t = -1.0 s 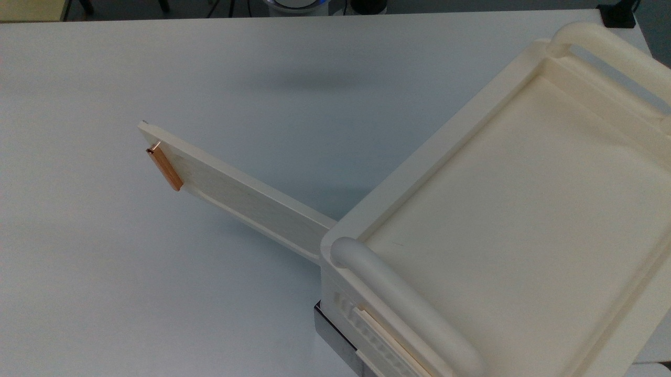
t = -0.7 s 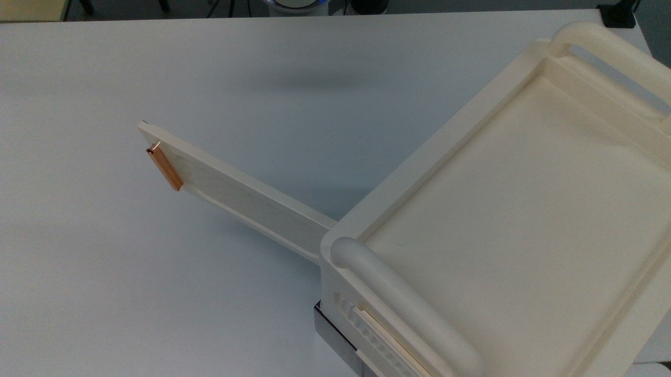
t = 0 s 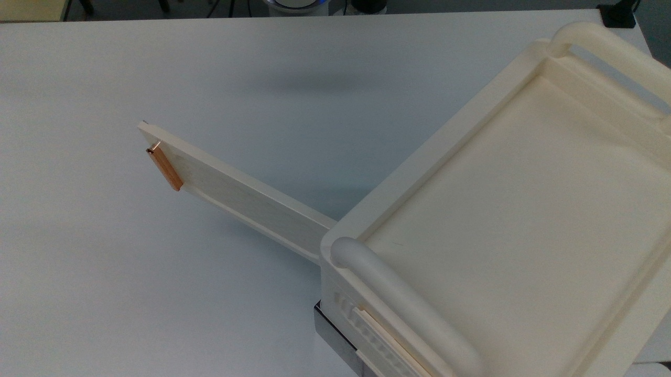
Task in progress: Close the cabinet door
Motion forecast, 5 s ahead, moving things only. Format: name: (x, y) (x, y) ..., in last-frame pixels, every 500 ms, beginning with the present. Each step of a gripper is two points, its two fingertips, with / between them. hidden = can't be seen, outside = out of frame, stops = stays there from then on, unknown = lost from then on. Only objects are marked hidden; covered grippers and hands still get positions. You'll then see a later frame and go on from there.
white cabinet door with copper handle: (245, 198) (245, 198) (245, 198) (245, 198) (245, 198) (258, 193) (357, 143) hidden hidden hidden hidden
gripper: (184, 2)/outside (186, 36)/(196, 37) (125, 68)/(126, 68) (113, 139)/(113, 139) (134, 166)/(134, 166) (194, 169)/(194, 169) (276, 142)/(277, 142) (365, 138)/(366, 138) (398, 141)/(398, 141) (350, 87)/(351, 87) outside

